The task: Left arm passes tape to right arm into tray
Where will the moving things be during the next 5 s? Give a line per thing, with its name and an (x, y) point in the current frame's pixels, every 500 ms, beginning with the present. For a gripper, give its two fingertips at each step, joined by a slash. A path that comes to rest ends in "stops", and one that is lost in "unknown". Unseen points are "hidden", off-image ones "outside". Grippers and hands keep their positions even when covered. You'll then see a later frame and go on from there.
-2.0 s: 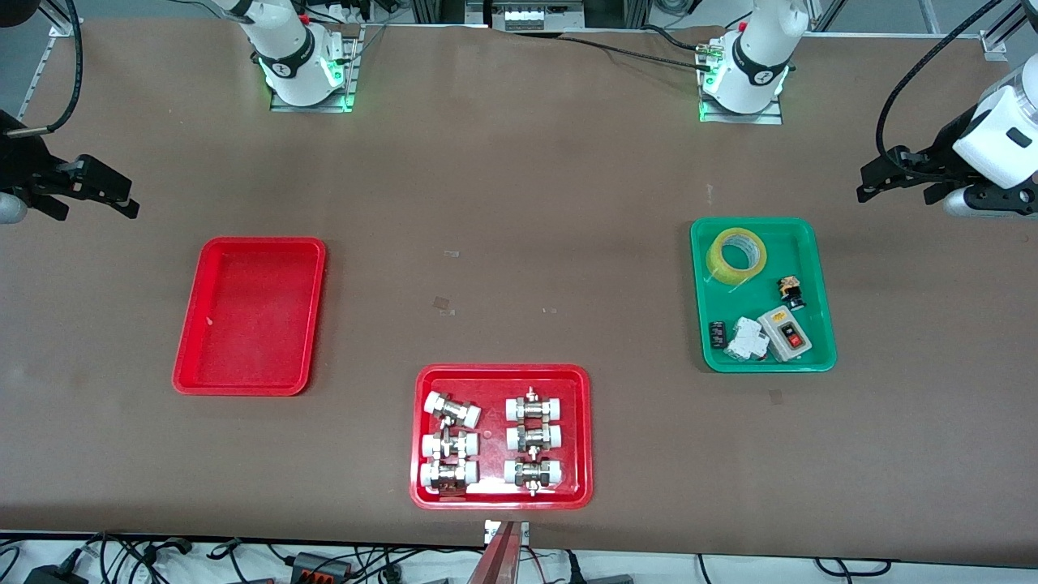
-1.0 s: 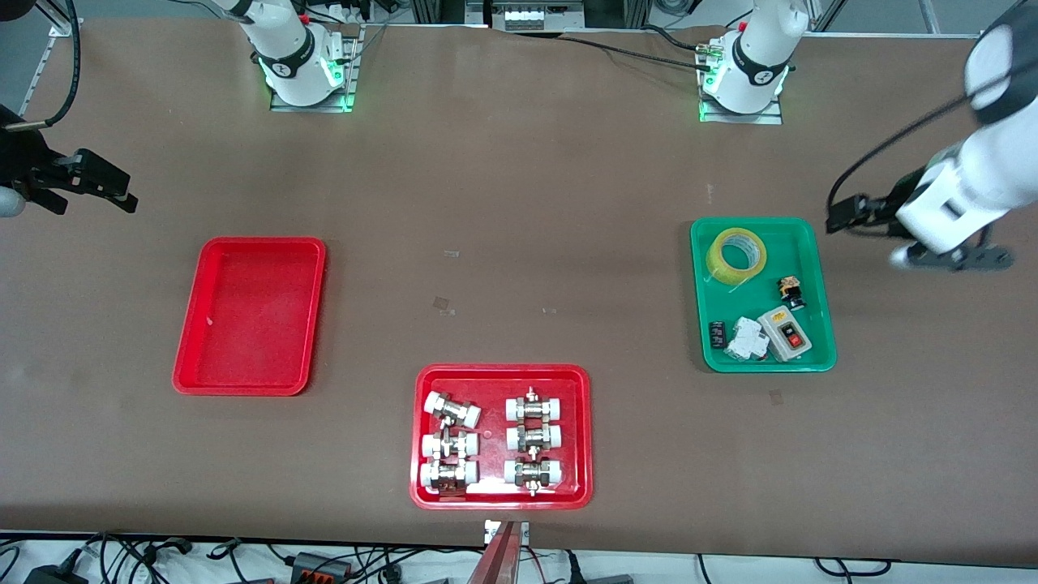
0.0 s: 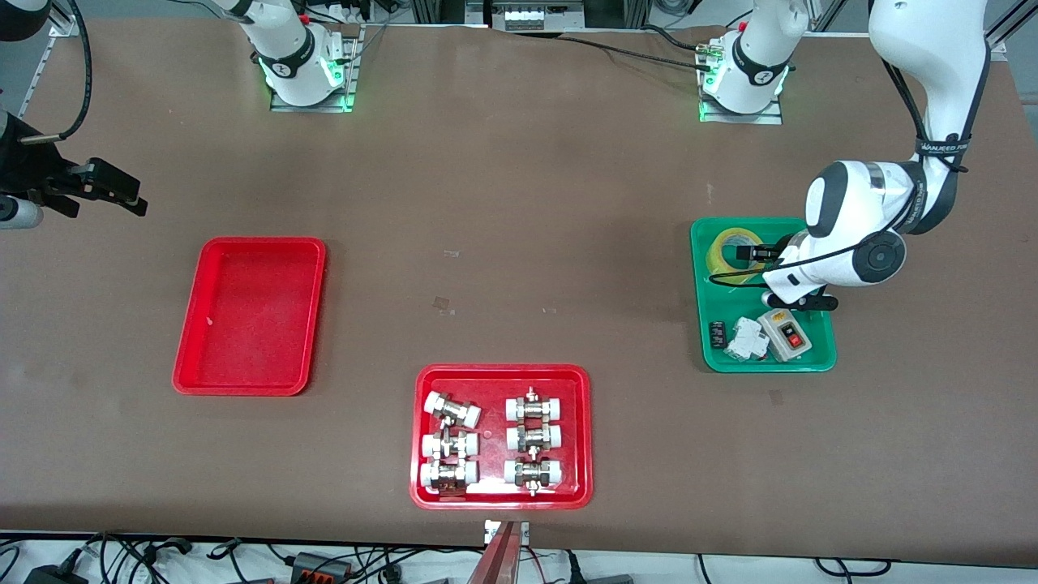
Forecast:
yellow tape roll: (736, 255) (736, 255) (737, 256) (740, 260) (696, 264) (619, 270) (541, 275) (475, 280) (459, 284) stops
robot's left gripper: (742, 254)/(784, 256) (735, 254)/(774, 256) (739, 253)/(764, 254) (751, 256)/(760, 256) (771, 259)/(781, 259) (692, 246)/(703, 251) (578, 271)/(589, 272) (491, 277)/(501, 276) (478, 276)/(488, 275) stops
robot's right gripper: (78, 211)/(141, 210) (80, 212)/(142, 211) (80, 212)/(142, 211) (81, 212)/(143, 211) (84, 212)/(146, 211) (88, 212)/(149, 210) (238, 243)/(278, 230) (343, 287)/(371, 260) (399, 312)/(416, 282) (420, 308)/(438, 275) (432, 303)/(450, 270)

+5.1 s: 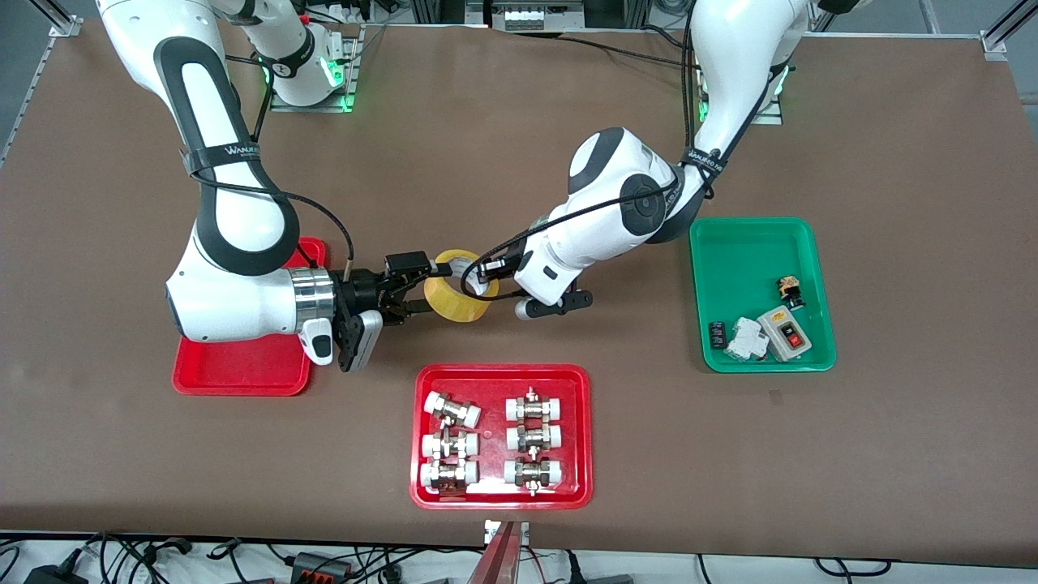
yellow tape roll: (461, 286) (461, 286) (461, 286) (461, 286) (461, 286) (464, 287) (407, 309) (294, 322) (265, 319) stops
robot's left gripper: (477, 278)/(487, 277) (477, 278)/(487, 277) (477, 278)/(487, 277) (477, 278)/(487, 277) (475, 282)/(494, 279) (505, 300)/(549, 291) (647, 291)/(697, 279) (783, 290)/(842, 285) (805, 266)/(870, 259) (825, 263)/(889, 254) (834, 252)/(898, 241)
robot's right gripper: (432, 303)/(449, 270) (428, 302)/(447, 269) (429, 298)/(445, 267) (436, 291)/(446, 273) (437, 291)/(447, 272) (439, 293)/(450, 274) (407, 305)/(419, 288) (255, 330)/(266, 321) (243, 314)/(250, 309) stops

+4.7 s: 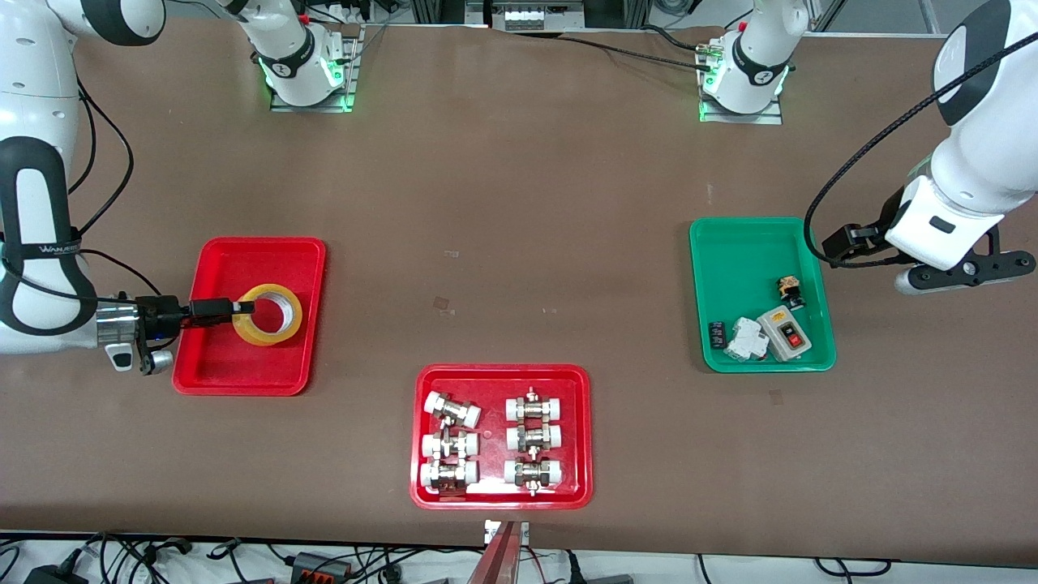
yellow tape roll: (266, 315) (256, 315) (247, 315) (245, 321) (243, 328) stops
robot's right gripper: (241, 315)/(253, 306) (238, 314)/(252, 305) (238, 315)/(253, 305) (229, 326)/(255, 312) (220, 342)/(254, 322) (212, 350)/(245, 323) (204, 356)/(239, 323) (146, 339)/(198, 313) (104, 281)/(165, 276) (59, 291)/(127, 288) (66, 254)/(132, 252)

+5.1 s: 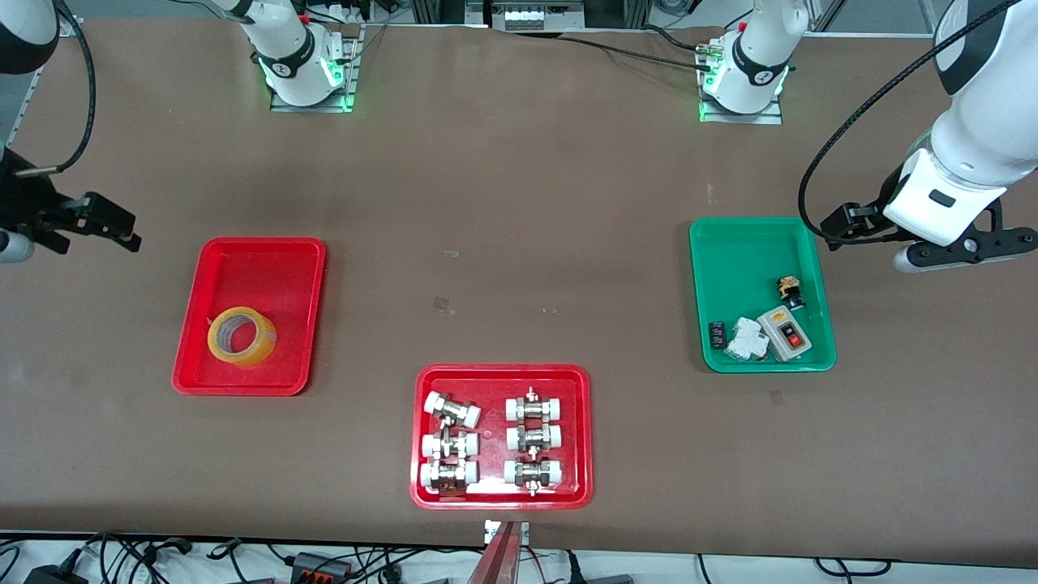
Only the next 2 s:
robot's right gripper: (69, 248)/(135, 246) (79, 233)/(143, 231) (77, 226)/(141, 225) (73, 226)/(137, 225) (62, 216)/(128, 215)

